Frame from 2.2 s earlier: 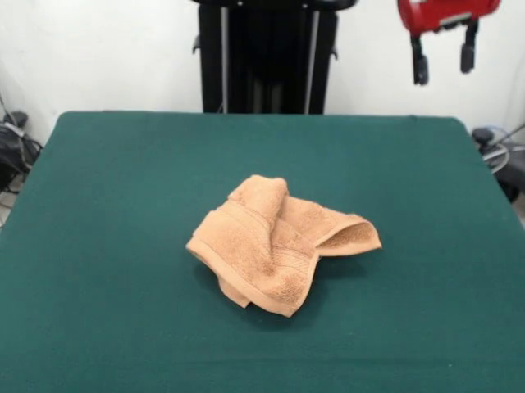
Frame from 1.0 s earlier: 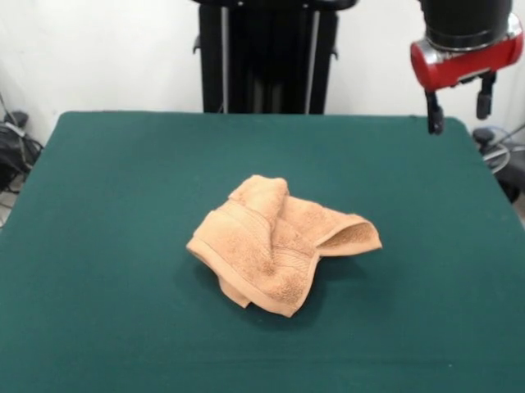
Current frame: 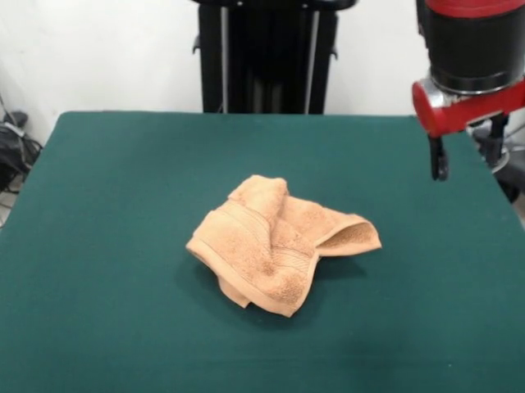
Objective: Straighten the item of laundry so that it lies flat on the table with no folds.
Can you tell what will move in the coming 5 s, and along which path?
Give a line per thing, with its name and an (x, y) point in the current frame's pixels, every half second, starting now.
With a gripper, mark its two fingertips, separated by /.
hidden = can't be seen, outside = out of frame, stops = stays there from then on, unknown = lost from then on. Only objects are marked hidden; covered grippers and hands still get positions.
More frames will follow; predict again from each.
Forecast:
gripper: (489, 162)/(451, 176) (441, 179)/(403, 191) (406, 184)/(367, 194) (410, 166)/(372, 177) (416, 156)/(379, 167) (416, 159)/(381, 169) (420, 174)/(386, 184) (429, 179)/(395, 189) (437, 177)/(405, 187) (434, 168)/(405, 178) (427, 163)/(398, 173)

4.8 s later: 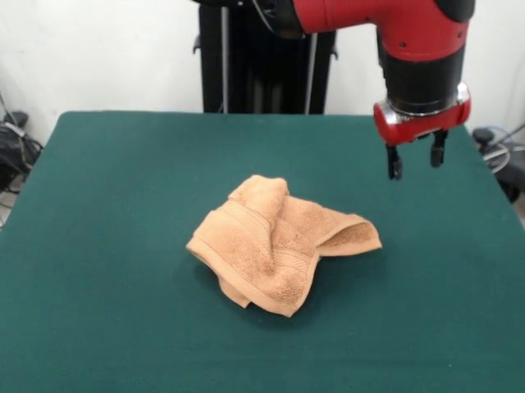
gripper: (432, 166)/(402, 176) (419, 158)/(390, 167) (412, 147)/(382, 155) (410, 148)/(380, 156) (410, 171)/(380, 180) (409, 190)/(379, 199) (409, 202)/(379, 211) (411, 211)/(381, 220) (424, 217)/(392, 226) (434, 228)/(402, 238) (434, 248)/(401, 258)

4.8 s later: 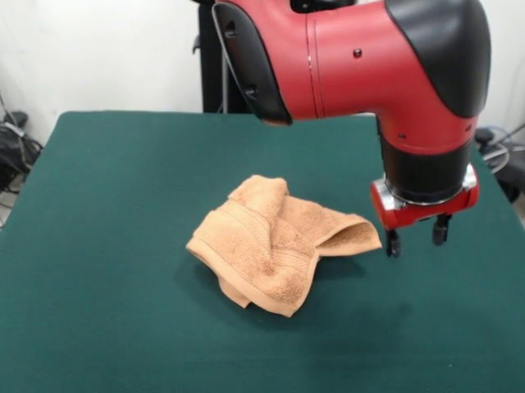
gripper: (434, 244)/(402, 254) (433, 251)/(399, 261) (427, 249)/(393, 259) (417, 248)/(384, 258) (401, 250)/(367, 259) (386, 248)/(353, 257) (387, 220)/(356, 228) (388, 205)/(358, 214) (388, 208)/(359, 217) (385, 215)/(356, 224) (380, 216)/(353, 225)

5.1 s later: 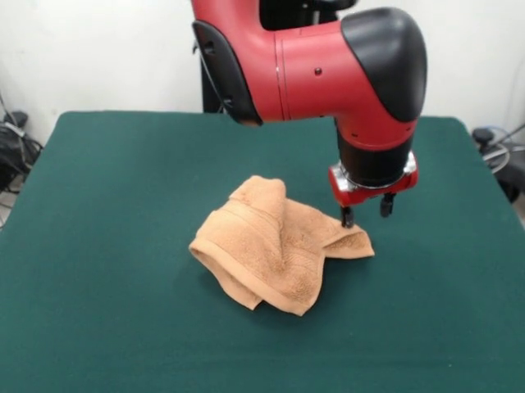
gripper: (380, 216)/(353, 225) (380, 216)/(353, 225) (380, 216)/(353, 225) (381, 216)/(353, 225) (381, 218)/(354, 227) (383, 227)/(356, 236) (384, 229)/(357, 238) (385, 229)/(358, 238) (381, 231)/(356, 240) (379, 233)/(354, 242) (382, 238)/(358, 247)

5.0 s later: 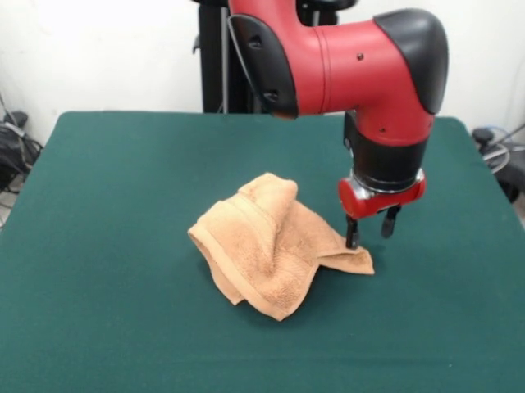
gripper: (383, 239)/(358, 248) (387, 248)/(363, 257) (389, 251)/(365, 260) (389, 251)/(365, 261) (390, 256)/(366, 266) (388, 261)/(364, 271) (391, 260)/(367, 269) (393, 259)/(369, 268) (392, 259)/(367, 268) (358, 261)/(332, 270) (315, 265)/(286, 272)

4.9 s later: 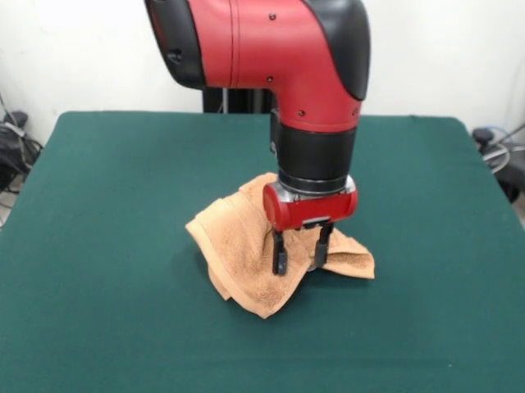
gripper: (315, 265)/(286, 272) (325, 266)/(297, 273) (324, 266)/(297, 273) (323, 266)/(295, 273) (324, 266)/(296, 273) (318, 267)/(290, 274) (315, 247)/(285, 254) (324, 226)/(293, 234) (327, 238)/(295, 246) (319, 257)/(286, 266) (298, 267)/(264, 275)

